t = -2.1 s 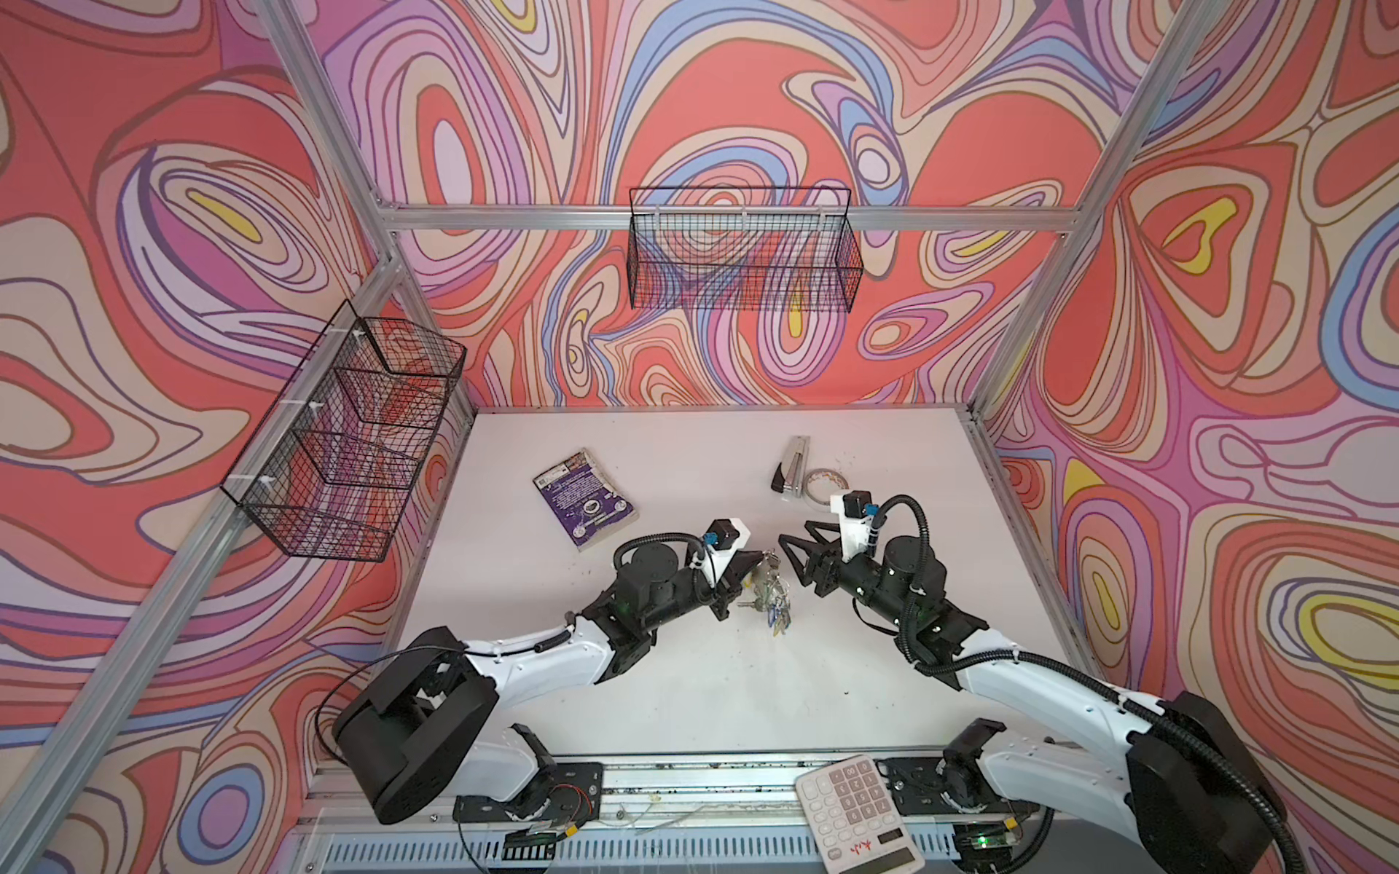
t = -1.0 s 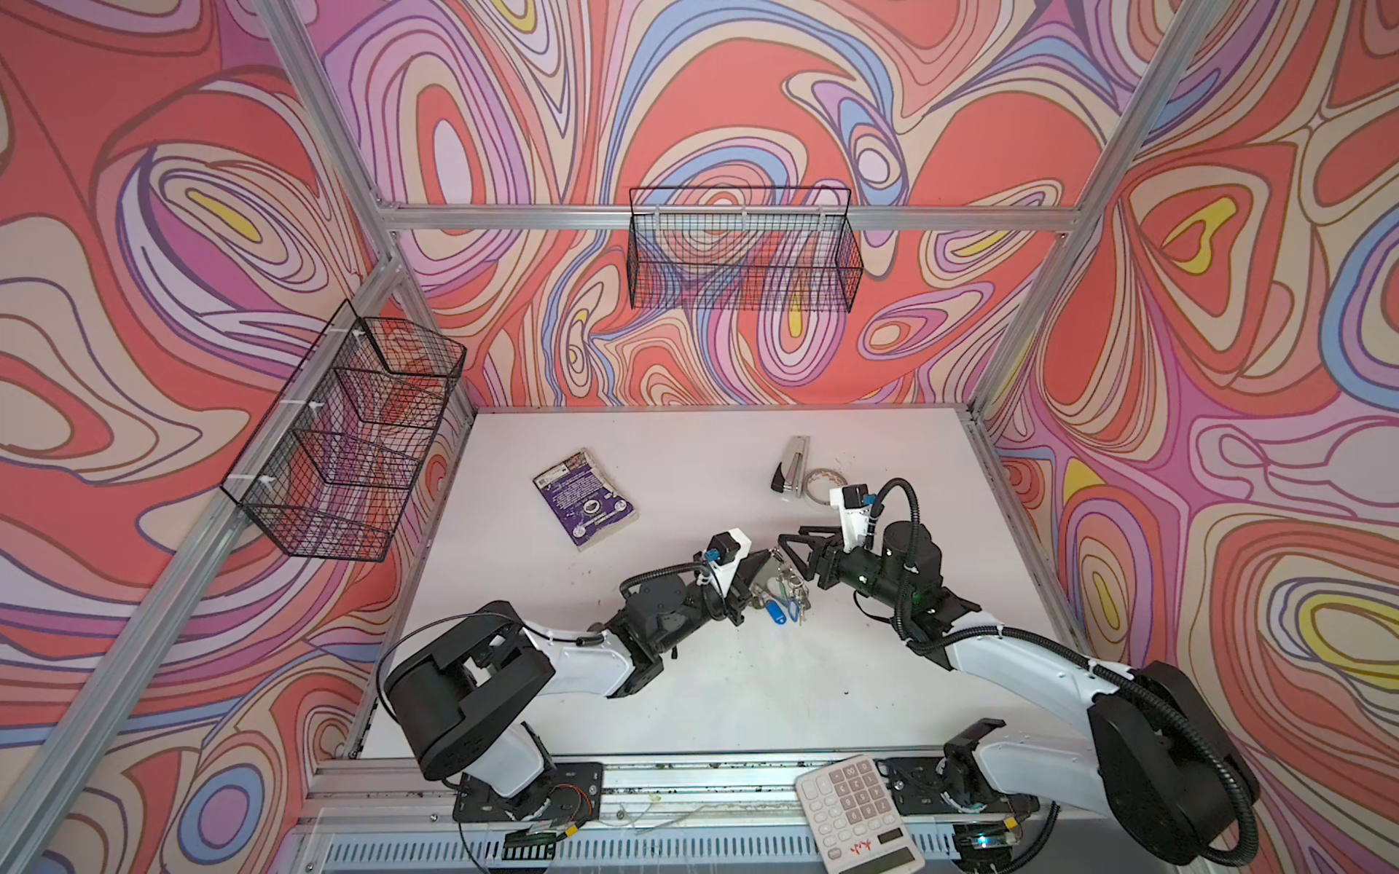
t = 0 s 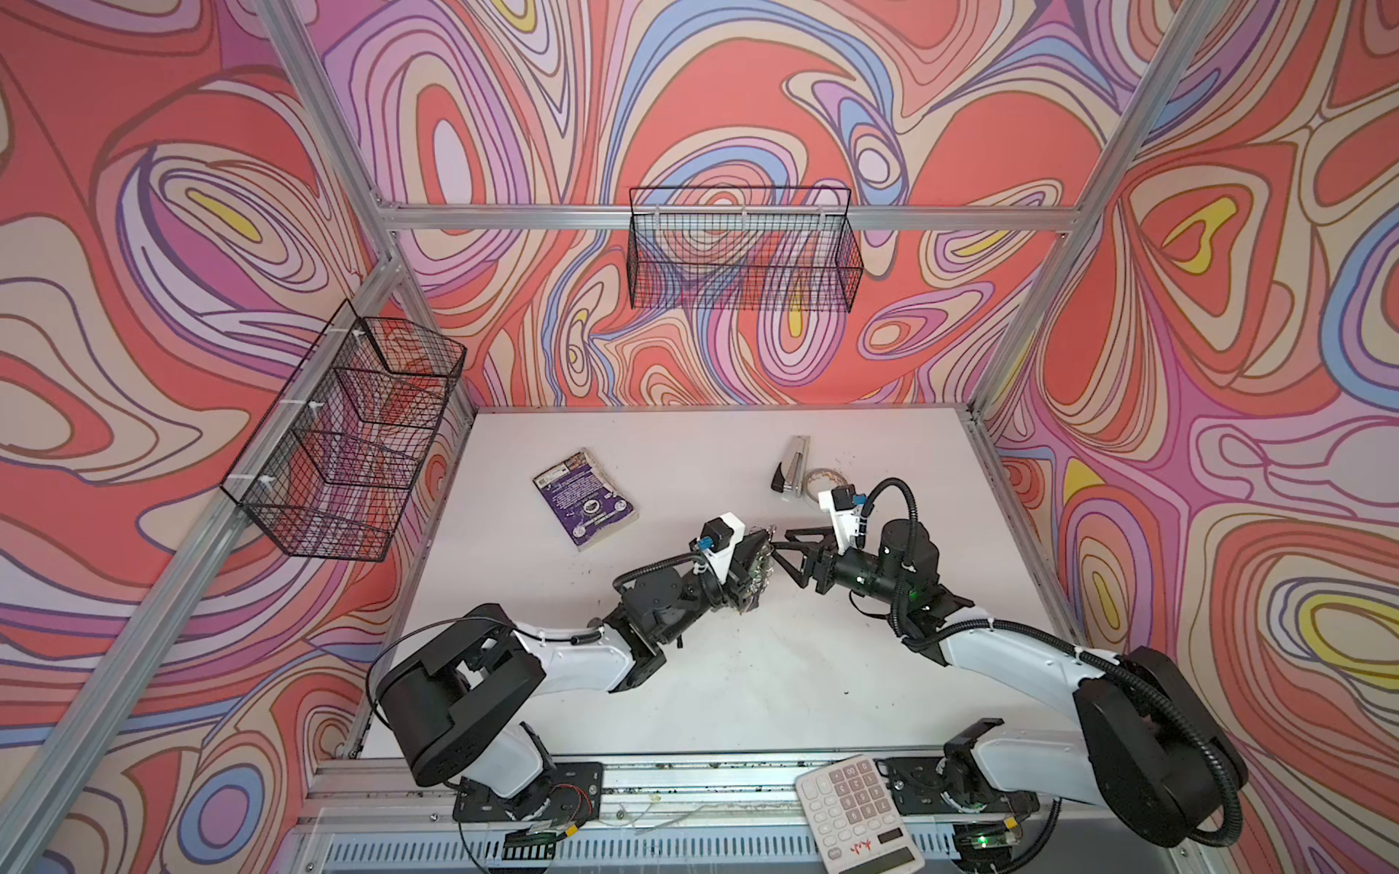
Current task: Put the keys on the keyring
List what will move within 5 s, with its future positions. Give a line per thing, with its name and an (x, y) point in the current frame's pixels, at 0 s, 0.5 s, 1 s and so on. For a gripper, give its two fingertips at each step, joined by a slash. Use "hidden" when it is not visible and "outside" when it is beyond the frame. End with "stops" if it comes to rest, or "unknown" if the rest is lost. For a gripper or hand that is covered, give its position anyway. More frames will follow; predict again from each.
robot's left gripper: (768, 534)/(769, 535) (774, 533)/(774, 533) (773, 533)/(773, 533) (760, 536)/(761, 536) (759, 542)/(760, 542) (757, 545)/(758, 545) (755, 547)/(755, 547) (754, 540)/(754, 540) (753, 522)/(753, 522) (717, 519)/(727, 526) (725, 544)/(737, 561)
robot's right gripper: (767, 547)/(784, 535) (762, 554)/(779, 541) (763, 555)/(781, 542) (756, 561)/(773, 546) (752, 565)/(767, 551) (756, 562)/(762, 555) stops

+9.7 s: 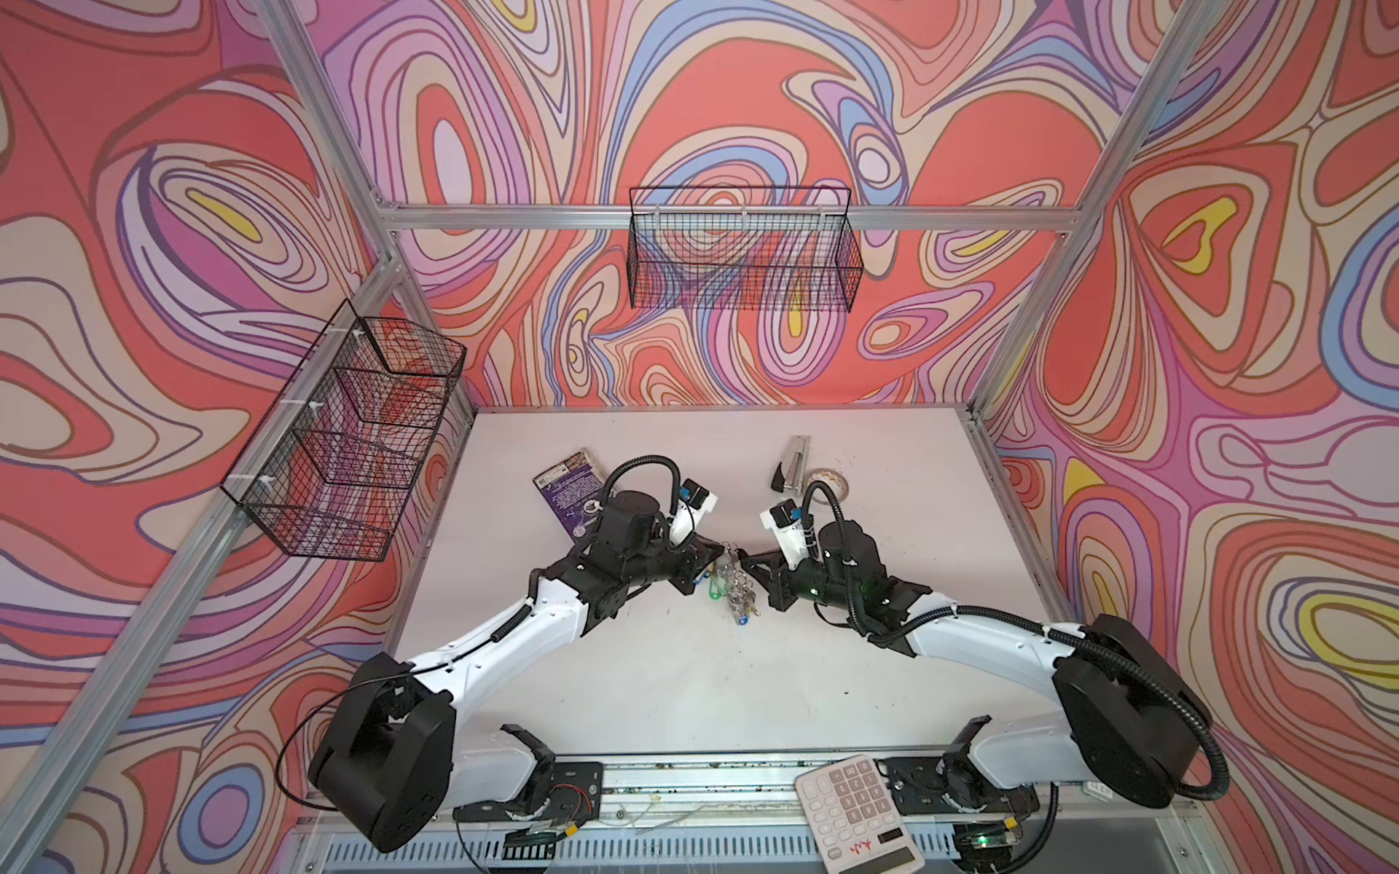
robot's left gripper: (721, 548)/(722, 548) (725, 547)/(725, 547) (723, 546)/(723, 546) (719, 552)/(719, 553) (730, 564)/(731, 564) (746, 583)/(746, 583) stops
robot's right gripper: (744, 563)/(744, 563) (743, 570)/(743, 570) (755, 577)/(770, 568) (770, 550)/(815, 535) (772, 523)/(812, 507) (773, 547)/(803, 529) (753, 571)/(766, 558) (745, 577)/(752, 568) (744, 575)/(747, 571) stops

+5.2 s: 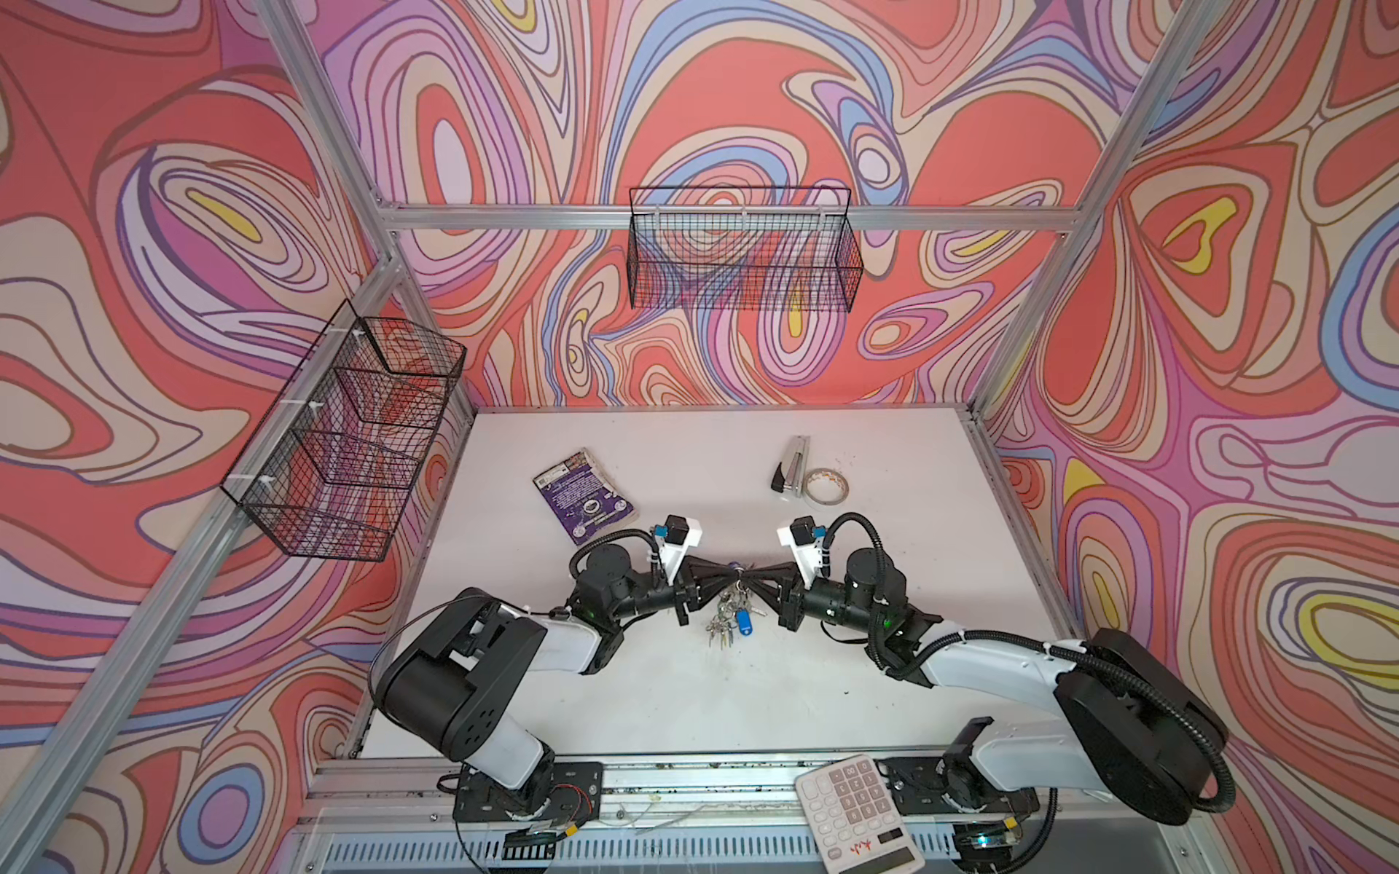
robot's left gripper: (737, 573)/(738, 577) (733, 564)/(738, 575) (734, 532)/(741, 550) (728, 579)/(729, 602) (735, 582)/(734, 599) stops
robot's right gripper: (742, 577)/(742, 577) (745, 578)/(745, 578) (750, 585)/(750, 585) (749, 591)/(749, 591) (746, 595)/(746, 595) (746, 597)/(746, 597) (745, 597)/(745, 597) (746, 599)/(746, 599) (747, 598)/(748, 595) (762, 579)/(770, 567) (776, 564)/(794, 549)

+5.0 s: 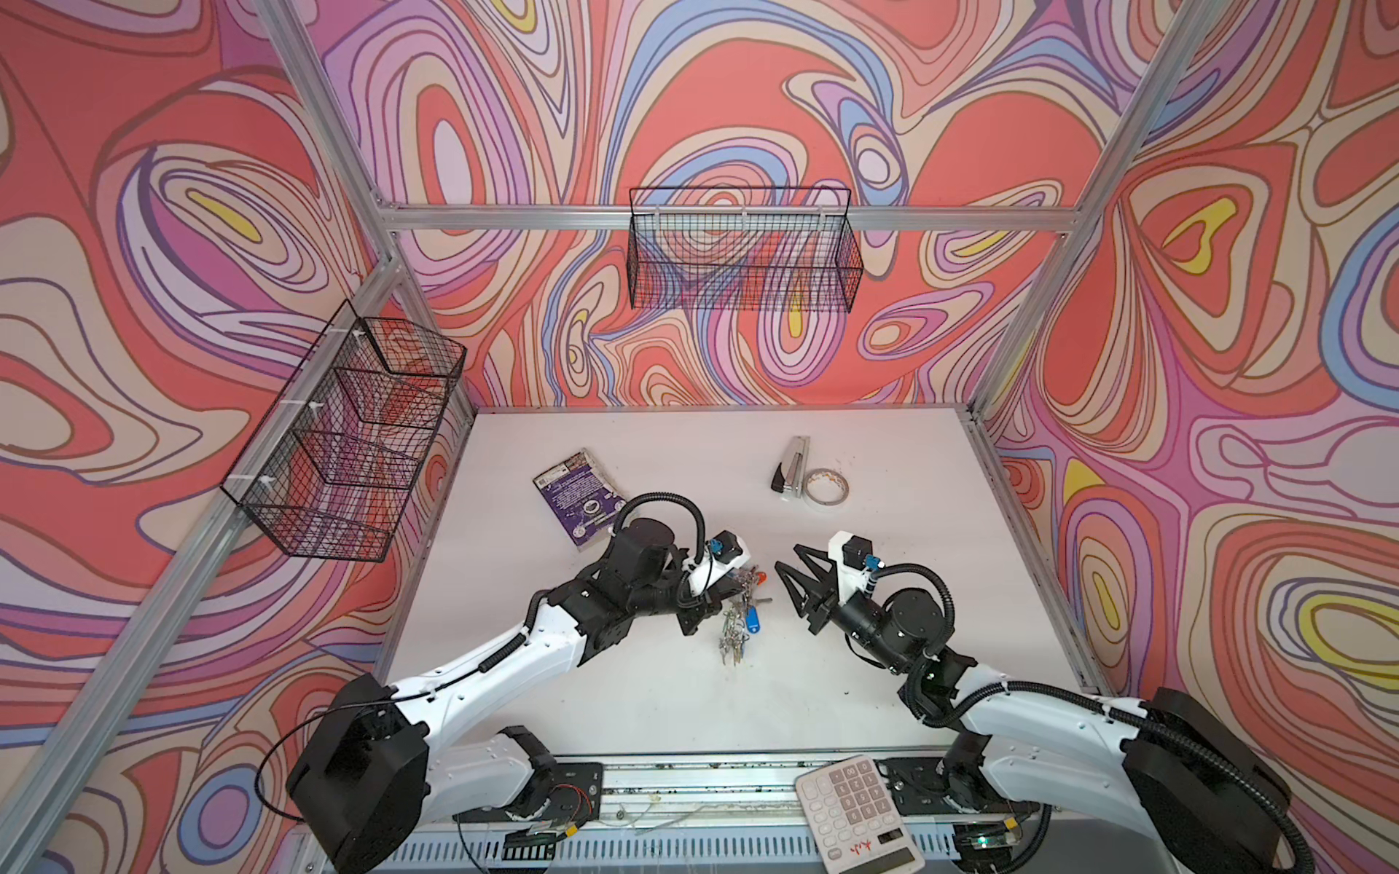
robot's right gripper: (776, 564)/(794, 549) (769, 561)/(788, 547) (754, 571)/(771, 556) (740, 581)/(752, 568) (744, 576)/(752, 568) (746, 576)/(751, 569) stops

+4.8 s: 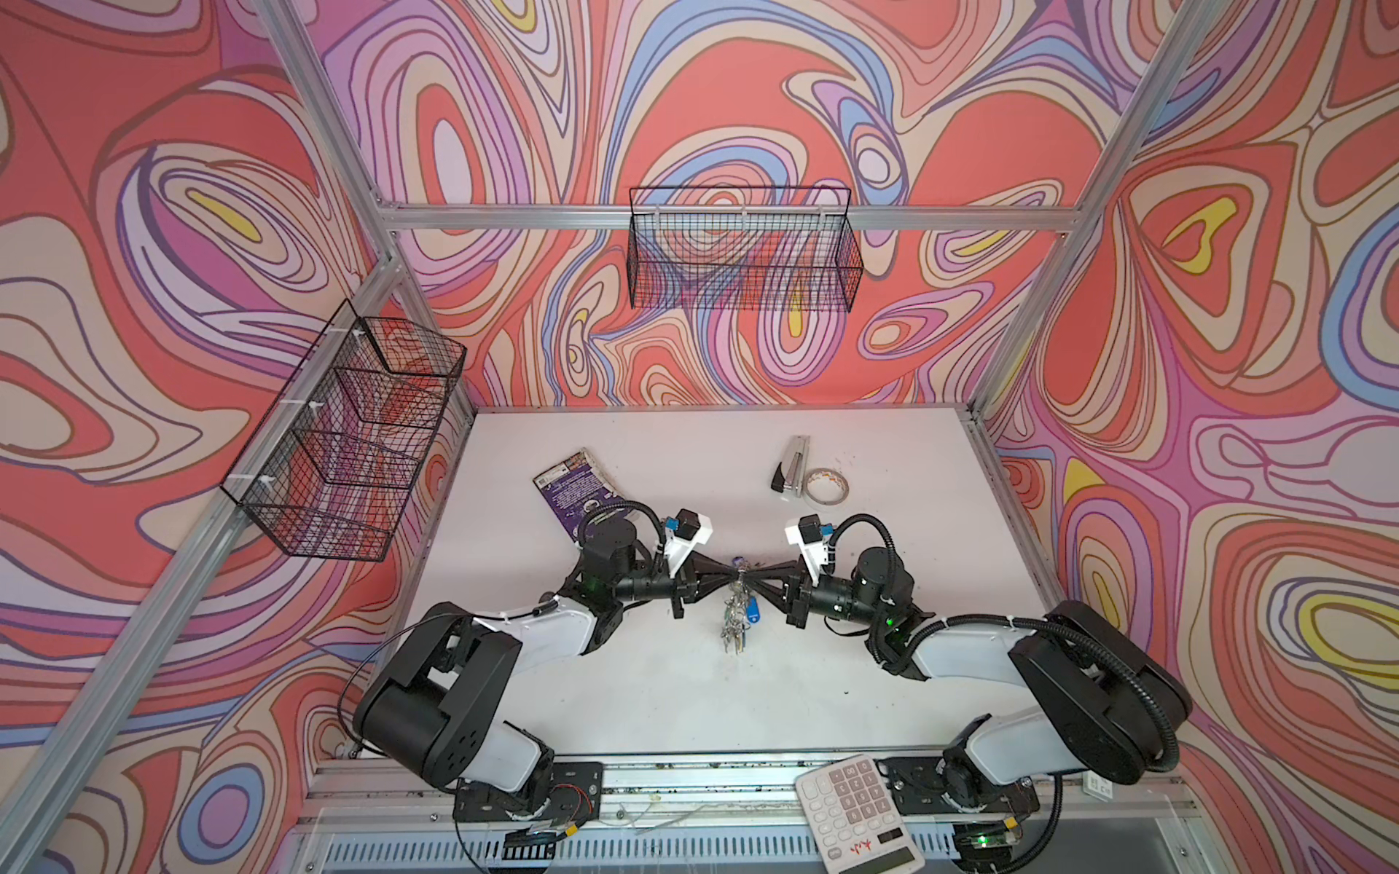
robot's right gripper: (744, 577)/(744, 577) (752, 575)/(752, 575) (756, 585)/(756, 585) (751, 593)/(751, 593) (751, 594)/(751, 594) (750, 595)/(750, 595) (753, 586)/(766, 567) (746, 604)/(760, 584) (736, 618)/(749, 597) stops

